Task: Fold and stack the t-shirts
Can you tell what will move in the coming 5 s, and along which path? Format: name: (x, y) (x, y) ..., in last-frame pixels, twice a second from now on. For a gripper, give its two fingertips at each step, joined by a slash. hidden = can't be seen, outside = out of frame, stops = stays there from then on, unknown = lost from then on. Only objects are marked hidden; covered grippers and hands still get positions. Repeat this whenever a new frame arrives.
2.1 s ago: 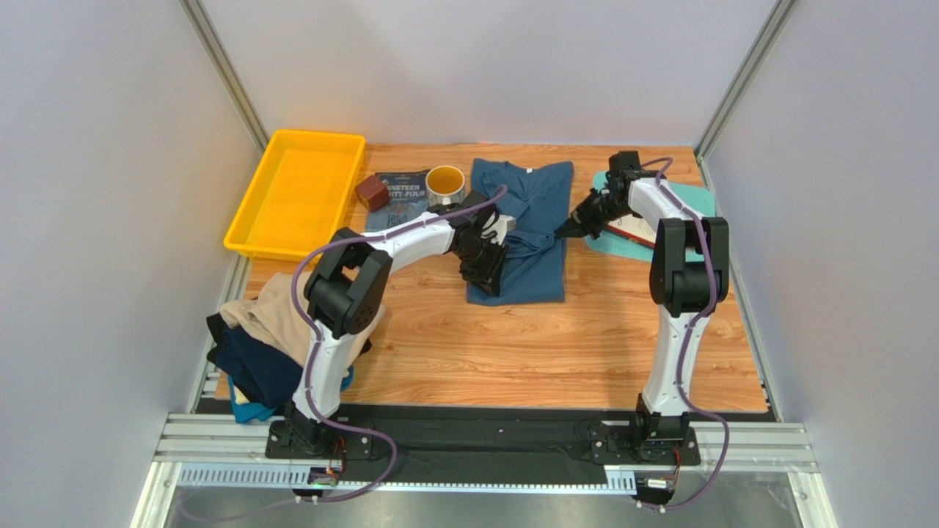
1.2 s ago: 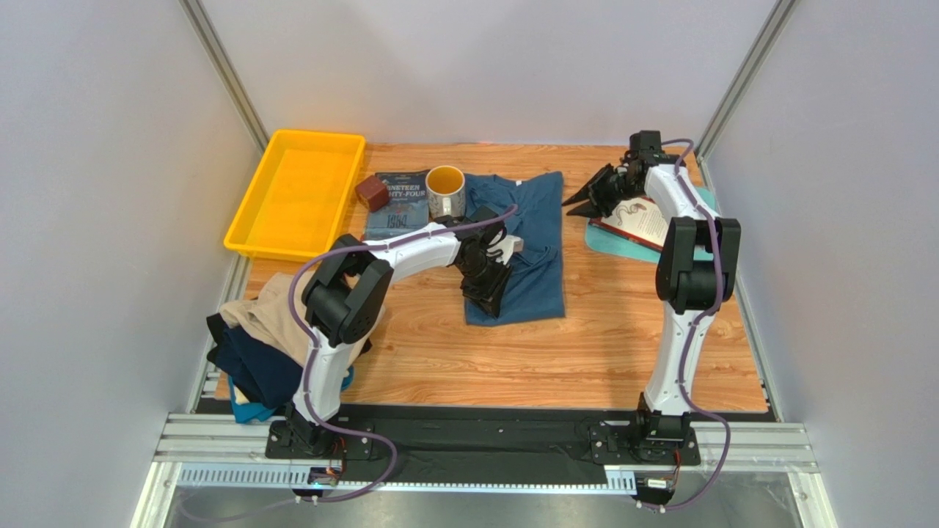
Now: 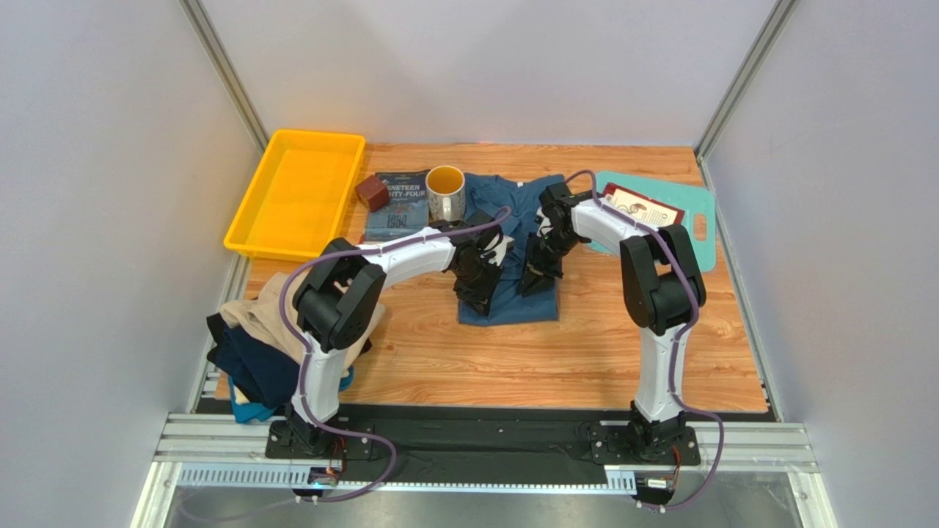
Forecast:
robot's left gripper: (482, 312)/(487, 314) (482, 313)/(486, 315) (481, 313)/(485, 315) (473, 310)/(485, 315) (455, 277)/(467, 281) (474, 305)/(484, 308) (472, 303)/(483, 306) (444, 280)/(461, 283) (439, 304)/(456, 306) (443, 305)/(459, 306) (438, 304)/(450, 303)
robot's right gripper: (519, 292)/(523, 294) (517, 263)/(521, 265) (526, 239)/(530, 241) (531, 231)/(549, 238) (527, 278)/(545, 284) (525, 320)/(541, 325) (526, 315)/(546, 320) (538, 312)/(564, 319) (531, 326)/(557, 337) stops

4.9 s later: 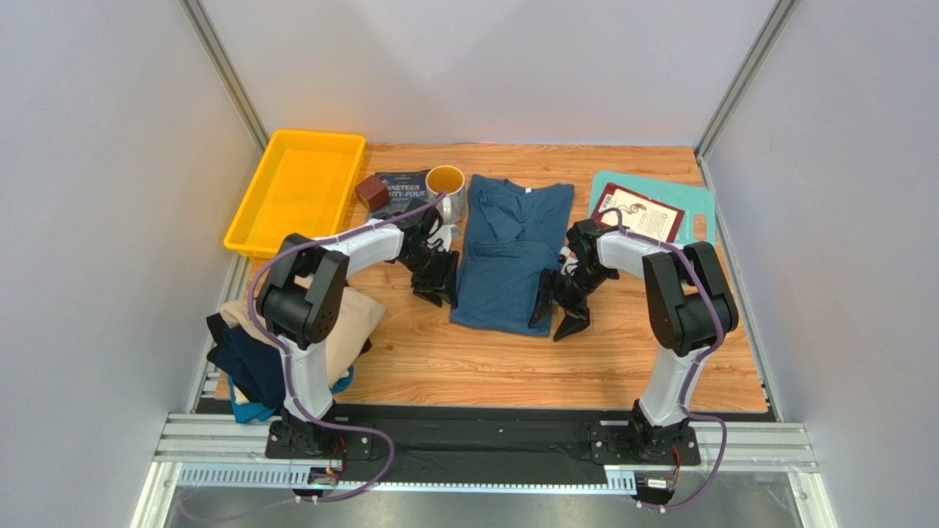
blue t-shirt: (511, 254) (511, 254) (511, 254) (513, 256) (512, 260) (512, 263) (514, 249) (516, 243) (518, 238) (519, 227) (521, 226)
robot's left gripper: (442, 304)/(456, 305) (443, 301)/(454, 298) (452, 304)/(463, 301) (463, 307)/(473, 306) (468, 316)/(468, 316) (463, 310)/(463, 310) (466, 277)/(466, 277) (483, 228)/(483, 228) (479, 222)/(479, 222) (483, 205)/(486, 205) (487, 204)/(500, 204)
robot's right gripper: (530, 328)/(554, 340) (530, 327)/(555, 339) (530, 327)/(555, 339) (532, 329)/(554, 339) (544, 336)/(544, 336) (549, 330)/(549, 330) (554, 285)/(554, 285) (550, 247)/(550, 247) (554, 238)/(554, 238) (548, 217)/(556, 222) (545, 210)/(559, 218)

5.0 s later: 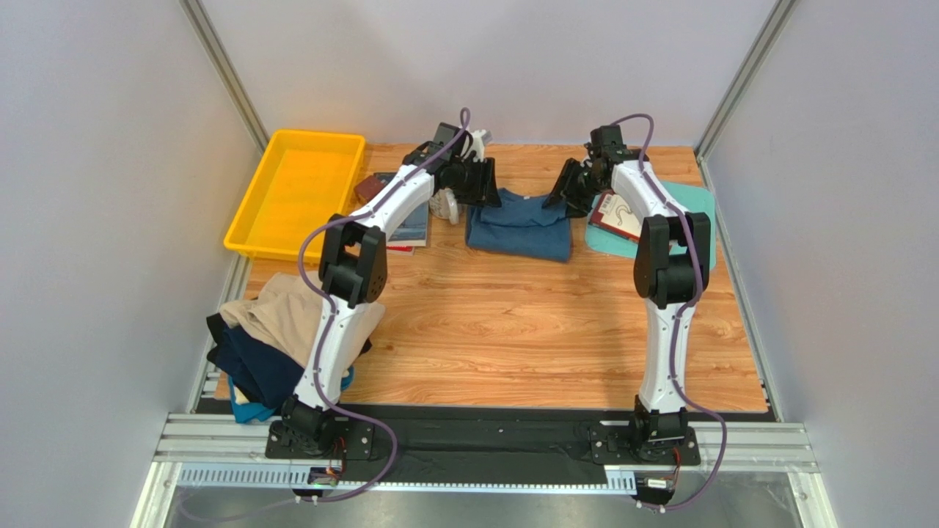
blue t-shirt: (521, 226) (522, 223) (522, 220) (521, 218) (522, 215) (526, 225) (524, 263) (511, 293) (509, 293) (509, 302) (516, 305)
robot's left gripper: (487, 204)/(500, 205) (487, 206)/(500, 207) (510, 218)/(521, 220) (513, 246)/(523, 247) (512, 245)/(522, 246) (515, 256)/(523, 257) (513, 298)/(521, 301) (497, 300)/(512, 306) (489, 263)/(499, 266) (476, 275)/(485, 277) (441, 273)/(458, 276)
robot's right gripper: (546, 207)/(558, 216) (548, 199)/(548, 199) (542, 189)/(542, 190) (539, 181)/(540, 183) (541, 165)/(544, 180) (561, 152)/(563, 167) (551, 185)/(559, 199) (531, 242)/(546, 256) (527, 264)/(542, 274) (530, 280)/(545, 289) (534, 283)/(552, 293)

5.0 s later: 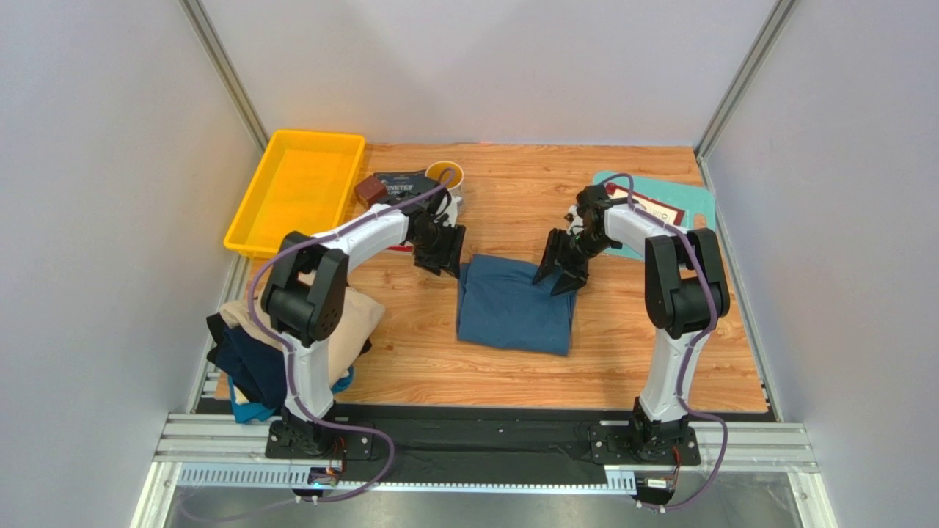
blue t-shirt: (516, 305) (516, 305) (515, 307) (515, 307) (512, 307) (502, 308) (463, 300) (406, 291) (346, 278) (323, 294) (318, 306)
robot's left gripper: (441, 273)/(458, 276) (442, 306)/(459, 303) (457, 314)/(472, 307) (473, 311)/(487, 305) (479, 310)/(479, 310) (469, 309)/(469, 309) (430, 301)/(430, 301) (374, 293)/(374, 293) (323, 275)/(323, 275) (287, 297)/(287, 297) (286, 313)/(302, 304)
robot's right gripper: (534, 283)/(552, 293) (531, 286)/(549, 295) (530, 289)/(548, 298) (530, 289)/(548, 299) (529, 290)/(547, 299) (533, 286)/(554, 296) (560, 267)/(581, 279) (560, 296)/(581, 309) (556, 307)/(576, 320) stops

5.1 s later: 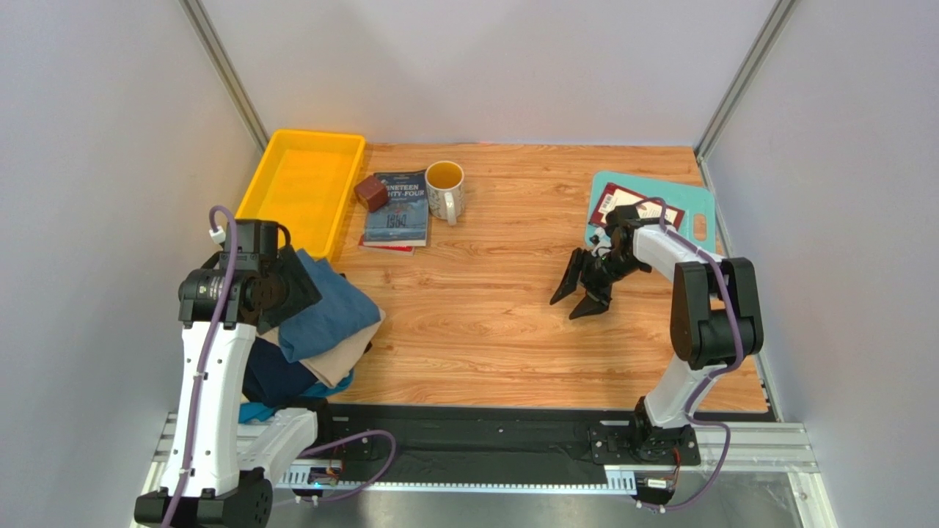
blue t-shirt: (318, 308) (305, 312) (308, 318) (305, 321) (306, 322) (308, 326) (308, 323) (304, 324) (295, 324) stops
robot's left gripper: (284, 317)/(313, 299) (275, 263)/(299, 246) (306, 313)/(322, 304) (307, 335)/(325, 323) (298, 338)/(315, 322) (314, 363)/(330, 346) (293, 312)/(311, 293) (332, 274)/(354, 260) (454, 249)/(475, 245) stops
robot's right gripper: (552, 303)/(569, 316) (553, 296)/(571, 309) (557, 292)/(575, 305) (557, 293)/(574, 306) (557, 292)/(575, 305) (564, 283)/(581, 297) (565, 284)/(582, 298) (569, 276)/(586, 291) (548, 251)/(565, 264) (545, 240)/(563, 253) (523, 259)/(542, 270)

